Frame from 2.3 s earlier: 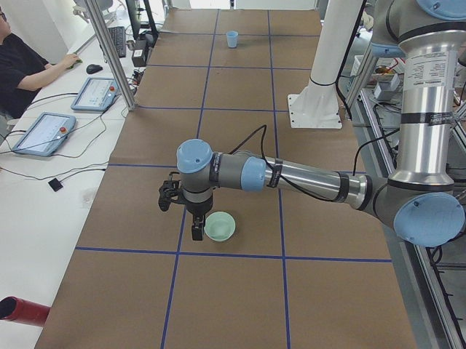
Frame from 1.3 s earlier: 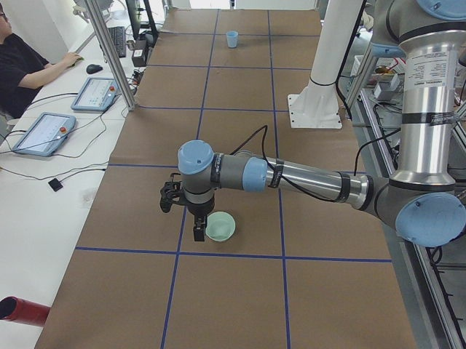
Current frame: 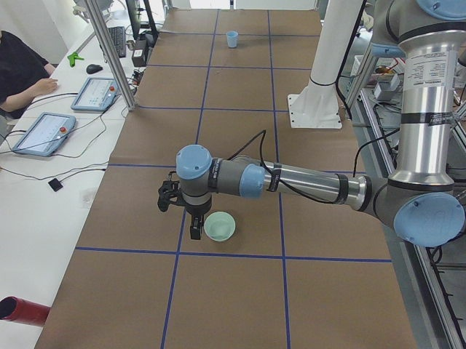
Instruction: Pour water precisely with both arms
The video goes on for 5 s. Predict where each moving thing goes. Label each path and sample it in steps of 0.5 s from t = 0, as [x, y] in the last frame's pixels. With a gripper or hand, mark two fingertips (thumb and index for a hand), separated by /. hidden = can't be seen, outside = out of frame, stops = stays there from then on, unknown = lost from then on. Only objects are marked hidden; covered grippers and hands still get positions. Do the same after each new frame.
pale green bowl: [220, 226] [220, 226] [220, 226] [220, 226] [220, 226] [220, 226] [220, 226] hidden hidden [207, 104] [208, 104]
human hand on the left: [54, 80]/[58, 84] [55, 80]/[59, 84] [56, 81]/[61, 84] [58, 77]/[63, 80] [65, 71]/[70, 74] [79, 66]/[84, 70] [88, 63]/[93, 67] [89, 63]/[94, 66] [91, 63]/[97, 66] [94, 64]/[101, 67] [95, 64]/[102, 67]
human hand on the right: outside outside outside [68, 53]/[68, 56] [94, 31]/[99, 26] [103, 30]/[108, 27] [109, 29]/[115, 26] [110, 27]/[115, 25] [111, 29]/[117, 26] [114, 31]/[119, 29] [115, 33]/[120, 31]
robot's left gripper: [198, 236]/[202, 211] [194, 251]/[197, 225] [195, 251]/[196, 226] [212, 243]/[212, 220] [222, 245]/[223, 222] [226, 250]/[226, 228] [226, 241]/[226, 235] [214, 215]/[214, 214] [190, 152]/[190, 152] [210, 114]/[210, 113] [215, 109]/[215, 109]

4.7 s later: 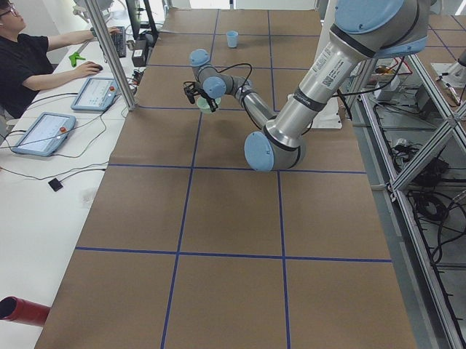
human hand on the right: [114, 32]/[120, 30] [115, 33]/[120, 31] [115, 34]/[121, 32] [115, 34]/[121, 33] [115, 34]/[121, 33] [114, 34]/[120, 33] [113, 35]/[119, 33] [112, 35]/[118, 33] [112, 34]/[118, 33] [108, 34]/[114, 33] [102, 35]/[108, 32]
robot's left gripper: [213, 112]/[213, 112] [215, 109]/[215, 109] [214, 111]/[214, 111] [207, 106]/[203, 97] [206, 101]/[200, 88] [213, 101]/[208, 88] [214, 103]/[209, 90] [215, 105]/[209, 92] [215, 107]/[210, 94] stops
robot's right gripper: [231, 5]/outside [231, 5]/outside [231, 5]/outside [229, 3]/outside [233, 9]/[234, 3] [239, 19]/[240, 13] [241, 31]/[243, 25] [243, 37]/[244, 31] stops

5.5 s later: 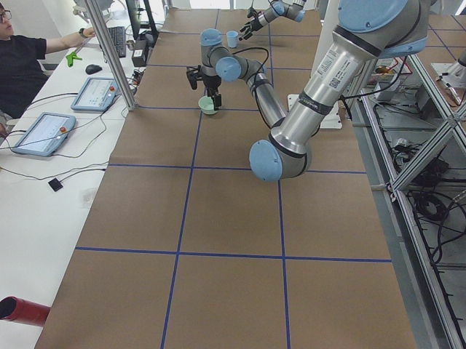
light blue cup: [232, 39] [232, 39] [232, 39] [232, 39] [232, 39] [232, 39] [232, 39] [232, 39] [230, 38] [228, 36] [219, 36]
robot's right gripper: [239, 40]/[240, 32] [239, 41]/[239, 33] [238, 44]/[238, 36] [237, 45]/[238, 37] [237, 46]/[237, 38] [236, 44]/[236, 36] [234, 44]/[234, 35] [231, 45]/[231, 36] [229, 45]/[230, 36] [228, 43]/[228, 36] [219, 41]/[218, 36]

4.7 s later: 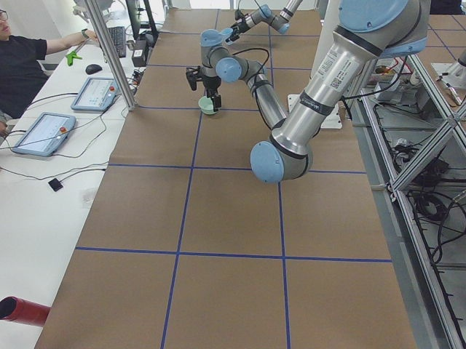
light blue cup: [227, 36] [215, 36] hidden hidden hidden hidden hidden hidden hidden [213, 84] hidden
robot's left gripper: [215, 112]/[210, 99] [215, 119]/[211, 105] [210, 132]/[209, 117] [204, 140]/[204, 125] [203, 148]/[204, 132] [202, 156]/[203, 141] [200, 160]/[201, 144] [198, 163]/[199, 147] [195, 167]/[197, 151] [194, 170]/[195, 154] [194, 171]/[195, 155]
robot's right gripper: [226, 42]/[226, 36] [215, 42]/[214, 37] [202, 49]/[197, 43] [207, 64]/[200, 58] [219, 74]/[211, 68] [225, 83]/[216, 76] [223, 90]/[214, 84] [222, 93]/[212, 86] [221, 90]/[212, 83] [221, 87]/[212, 79] [222, 83]/[213, 76]

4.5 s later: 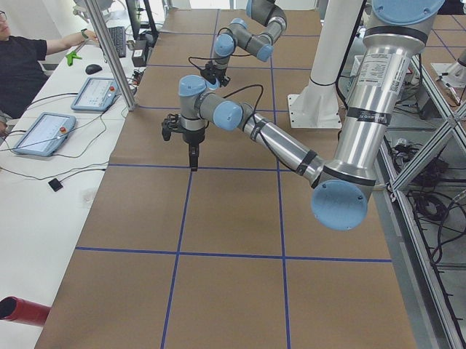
light blue cup: [213, 84] hidden hidden [216, 81] [216, 66] [218, 41] [222, 38] [227, 37] [231, 36] [233, 37] [234, 39]
robot's left gripper: [194, 170]/[195, 154] [194, 171]/[195, 155] [195, 171]/[195, 154] [194, 169]/[194, 153] [192, 165]/[193, 149] [192, 162]/[193, 145] [194, 159]/[194, 142] stops
robot's right gripper: [221, 87]/[212, 79] [222, 83]/[213, 76] [222, 82]/[212, 75] [222, 86]/[212, 78] [221, 78]/[212, 70] [219, 52]/[216, 45] [220, 33]/[221, 26] [224, 34]/[225, 28] [229, 40]/[230, 34] [231, 43]/[232, 37] [232, 45]/[233, 38]

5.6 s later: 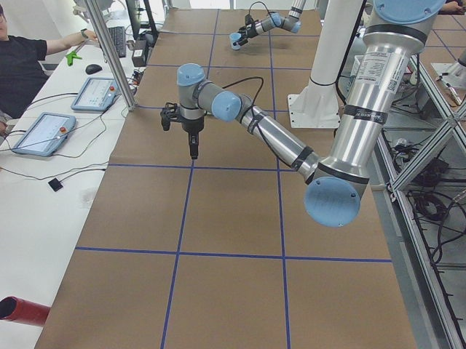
pale green bowl: [210, 105] [210, 105] [210, 105] [210, 105] [210, 105] [210, 105] [210, 105] [210, 105] [209, 106] [204, 109] [199, 112]
robot's left gripper: [194, 159]/[194, 142] [194, 158]/[194, 141] [194, 157]/[194, 140] [191, 150]/[192, 133] [187, 126]/[187, 110] [203, 113]/[202, 98] [211, 113]/[210, 99] [209, 116]/[208, 103] [211, 117]/[210, 110] [206, 111]/[206, 110] [200, 116]/[200, 116]
robot's right gripper: [233, 45]/[234, 36] [234, 42]/[234, 34] [235, 39]/[233, 30] [228, 28]/[227, 20] [220, 11]/[218, 4] [223, 3]/outside [229, 4]/outside stops

